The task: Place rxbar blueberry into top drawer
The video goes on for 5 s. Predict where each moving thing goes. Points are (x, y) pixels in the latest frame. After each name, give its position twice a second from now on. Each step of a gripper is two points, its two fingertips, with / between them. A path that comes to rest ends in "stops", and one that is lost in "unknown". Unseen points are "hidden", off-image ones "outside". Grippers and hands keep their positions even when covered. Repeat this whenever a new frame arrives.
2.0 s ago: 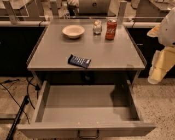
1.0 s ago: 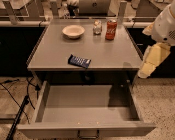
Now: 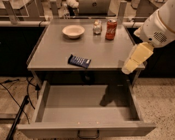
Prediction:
robot gripper: (125, 72)/(135, 33) (115, 72)/(127, 35) (106, 72)/(119, 37) (93, 71)/(106, 38) (80, 71)/(94, 39) (80, 70)/(94, 38) (77, 70)/(92, 40) (74, 70)/(88, 43) (74, 70)/(86, 44) (73, 70)/(85, 47) (74, 68)/(83, 51)

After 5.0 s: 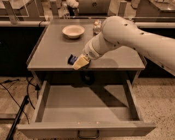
blue rxbar blueberry bar: (79, 62) (79, 62) (79, 62) (79, 62) (79, 62) (80, 61) (80, 59) (79, 56) (79, 56) (81, 57) (85, 63)
robot gripper: (74, 68)/(83, 51) (75, 68)/(82, 52) (75, 67)/(81, 54) (75, 66)/(80, 55) (76, 65)/(79, 57) (77, 64)/(79, 57) (78, 60)/(79, 56) (77, 56)/(78, 54) (77, 55)/(78, 53) (79, 57)/(79, 54) (83, 62)/(83, 59)

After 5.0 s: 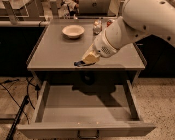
blue rxbar blueberry bar: (85, 63) (88, 73) (87, 81) (84, 87) (80, 92) (81, 95) (80, 97) (83, 102) (85, 106) stops
robot gripper: (83, 62)/(83, 59) (86, 71)/(86, 68) (85, 80)/(85, 77) (82, 86)/(82, 84) (78, 91)/(78, 88) (78, 94)/(78, 92) (78, 95)/(78, 93) (79, 98)/(79, 96) (82, 104)/(82, 101) (83, 106)/(83, 103) (83, 106)/(83, 103)

